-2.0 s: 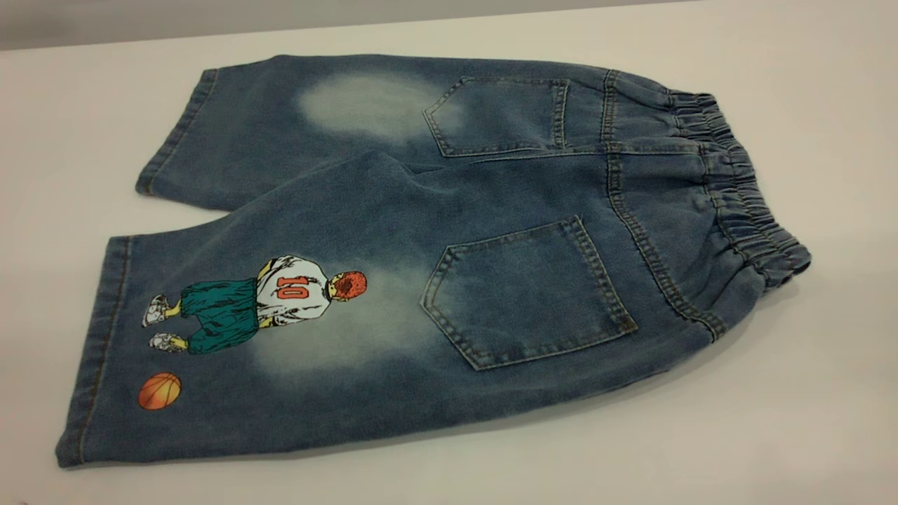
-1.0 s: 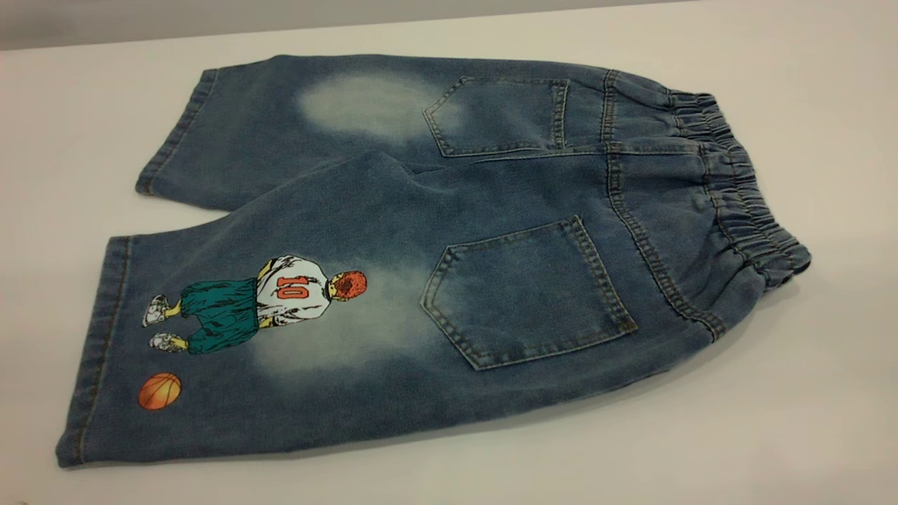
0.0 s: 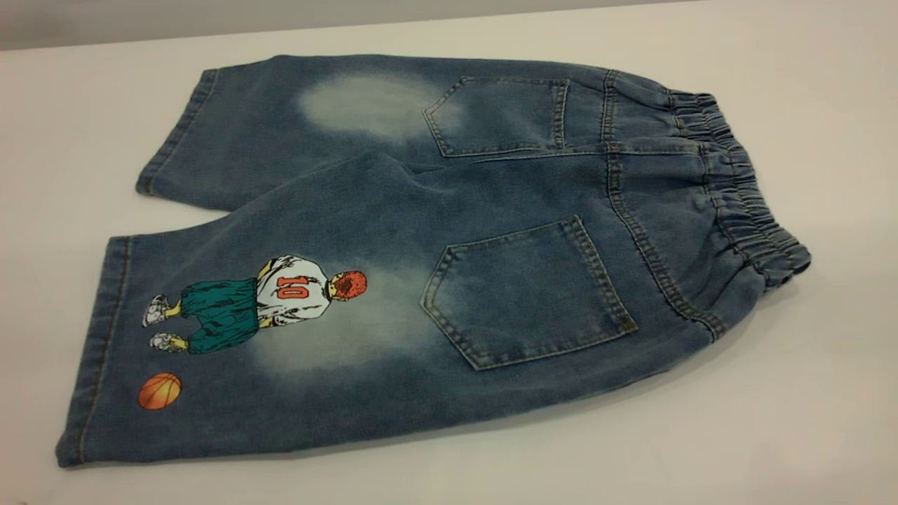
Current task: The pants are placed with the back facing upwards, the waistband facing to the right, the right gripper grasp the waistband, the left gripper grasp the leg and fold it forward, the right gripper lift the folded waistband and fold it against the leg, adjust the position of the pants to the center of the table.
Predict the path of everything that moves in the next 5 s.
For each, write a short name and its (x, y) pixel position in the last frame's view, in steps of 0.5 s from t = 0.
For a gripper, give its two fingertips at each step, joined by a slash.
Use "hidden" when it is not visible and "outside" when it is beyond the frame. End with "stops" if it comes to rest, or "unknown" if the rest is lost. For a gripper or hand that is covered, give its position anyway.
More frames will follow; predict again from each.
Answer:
robot's right gripper: outside outside outside outside outside/(768, 14) (828, 48)/(859, 102) (812, 147)/(846, 197) (782, 209)/(815, 254) (770, 229)/(801, 273) (752, 226)/(775, 277) (748, 228)/(769, 280)

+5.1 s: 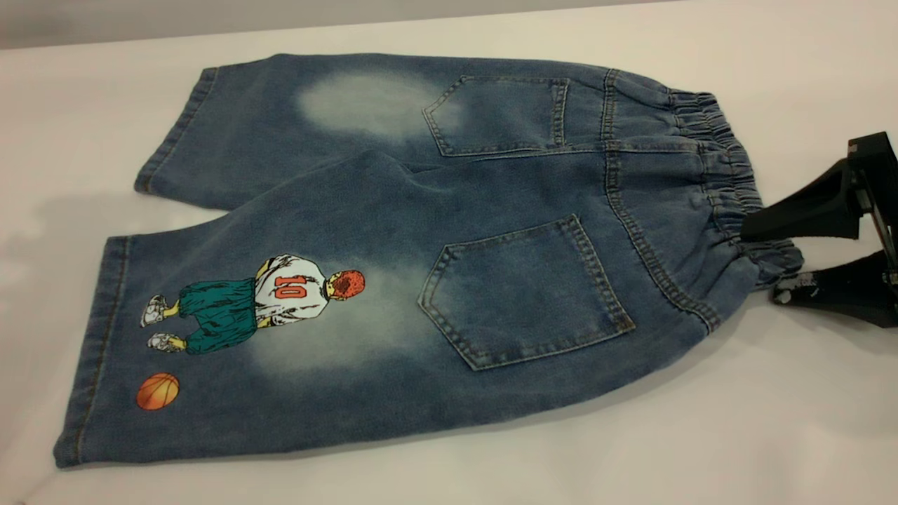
robot's left gripper: outside outside outside outside/(65, 9) (74, 215)/(135, 222) (30, 372)/(100, 377) (41, 430)/(108, 436) (71, 483)/(133, 492) (97, 468)/(157, 475) (133, 469)/(187, 485) (128, 501)/outside
robot's right gripper: (750, 233)/(769, 279) (759, 249)/(760, 253) (760, 239)/(761, 242) (799, 212)/(801, 214) (756, 189)/(758, 191) stops

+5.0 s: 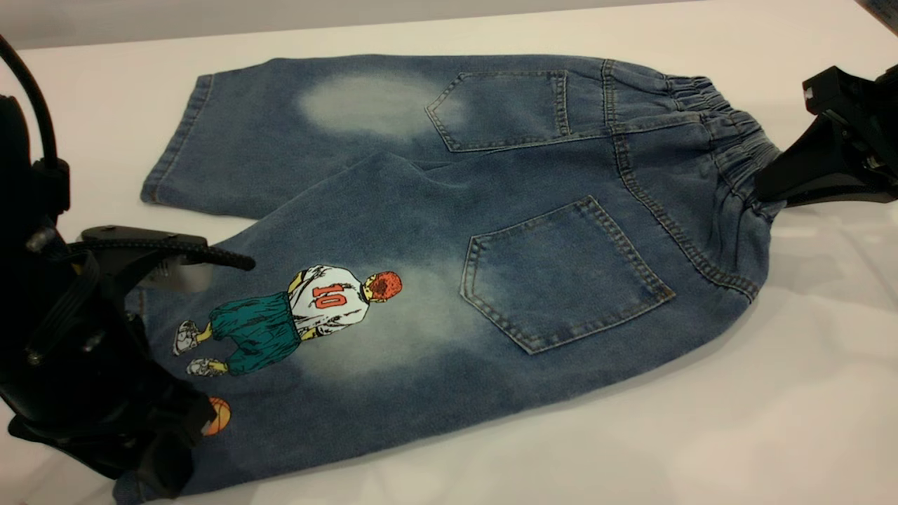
blue denim pants: (438, 252) (440, 251) (445, 243) (451, 219) (453, 168) (442, 121) (427, 92) (425, 82) (426, 79) (427, 83) (422, 91)
robot's left gripper: (129, 502)/outside outside (204, 402)/(208, 403) (170, 291)/(175, 292) (195, 184)/(199, 185) (221, 25)/(226, 25) outside outside (202, 0)/(206, 1) (210, 43)/(214, 44) (198, 54)/(201, 54)
robot's right gripper: (761, 194)/(763, 195) (761, 193)/(763, 195) (761, 193)/(763, 195) (764, 150)/(767, 152) (785, 41)/(788, 42) outside outside outside outside outside outside

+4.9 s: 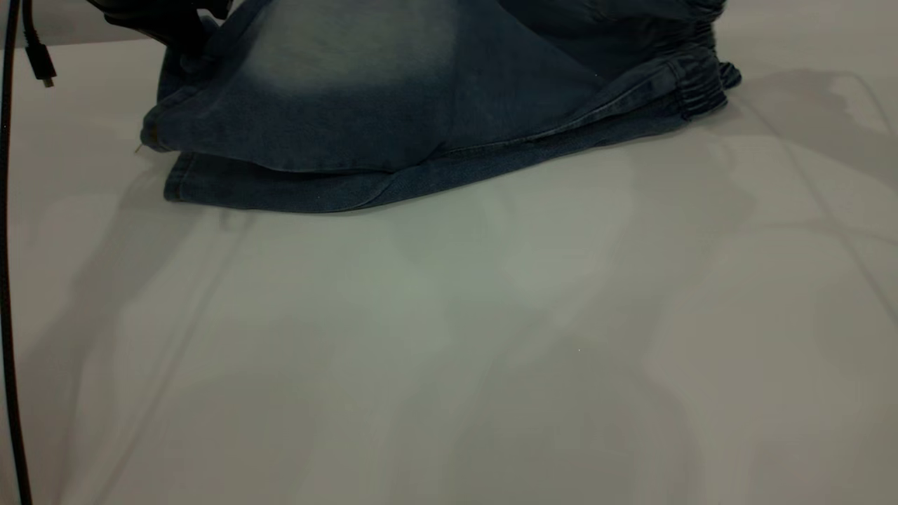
blue denim pants: (425, 87) (412, 103) (414, 112) (414, 112) (414, 112) (414, 112) (414, 112) (414, 112) (413, 110) stops
robot's left gripper: (198, 53)/(202, 54) (198, 51)/(202, 52) (183, 45)/(219, 55) (183, 40)/(226, 50) (184, 42)/(226, 51) (183, 42)/(226, 51) (184, 43)/(227, 52) (185, 41)/(228, 50) outside (339, 17)/(375, 31) (433, 62)/(465, 78)
robot's right gripper: outside outside outside/(761, 4) outside/(792, 13) (736, 41)/(749, 85) (714, 57)/(727, 98) (690, 57)/(708, 95) (650, 58)/(668, 92) (660, 67)/(664, 73) (672, 42)/(676, 47) (659, 39)/(664, 44)

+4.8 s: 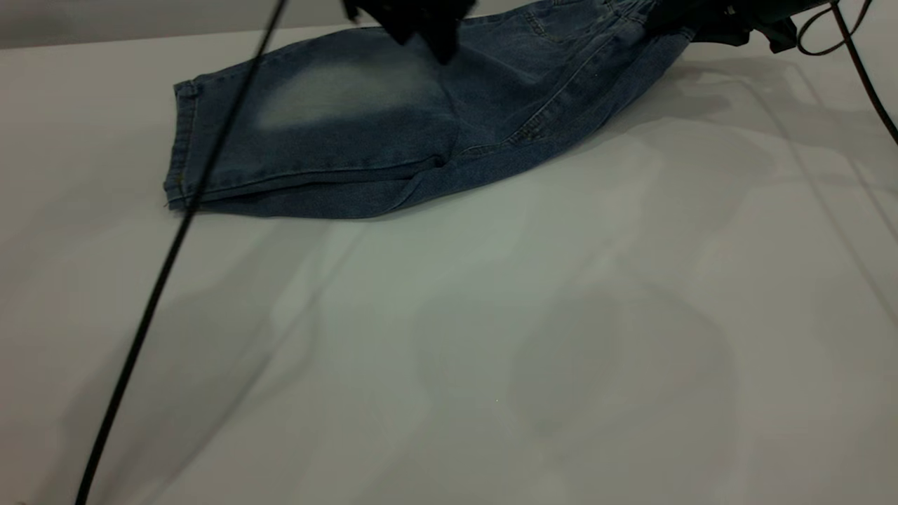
blue denim pants: (418, 105) (417, 105) (404, 98) (398, 103) (393, 107) (393, 107) (393, 107) (390, 107) (373, 111) (357, 115) (342, 118)
robot's left gripper: (405, 45)/(438, 60) (434, 96)/(465, 112) (434, 101)/(464, 117) (426, 103)/(457, 119) outside outside/(370, 2) (249, 83)/(286, 98) (252, 129)/(288, 141) (253, 139)/(288, 151) (250, 131)/(286, 143) outside
robot's right gripper: (667, 38)/(671, 43) (658, 37)/(662, 42) outside outside outside outside outside outside outside outside outside

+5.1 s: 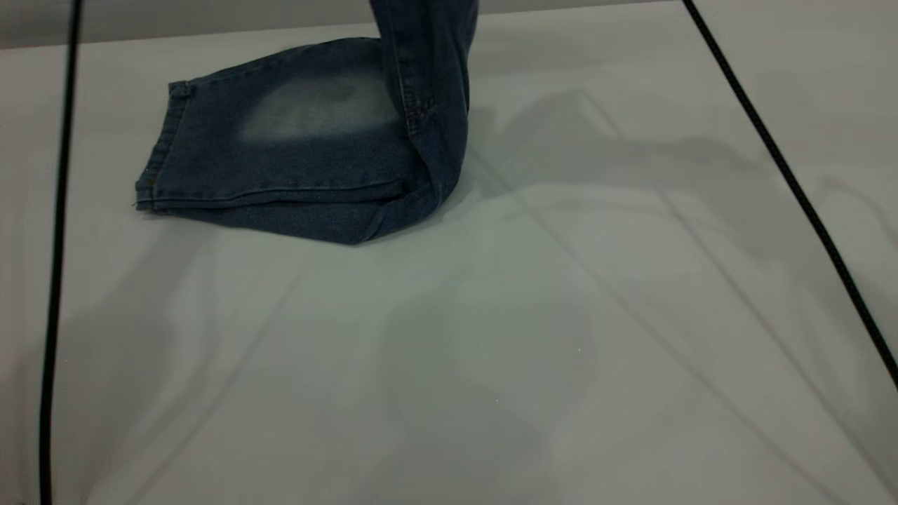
blue denim pants: (338, 118) (313, 129) (285, 153) (281, 161) (281, 161) (281, 161) (281, 161) (281, 161) (285, 163) (312, 170) (334, 177)
robot's left gripper: outside outside outside outside outside outside outside outside (254, 102)/(285, 115) (281, 158)/(307, 170) (339, 168)/(371, 175)
robot's right gripper: outside outside (235, 23)/(269, 44) outside/(306, 22) outside outside outside outside outside stops

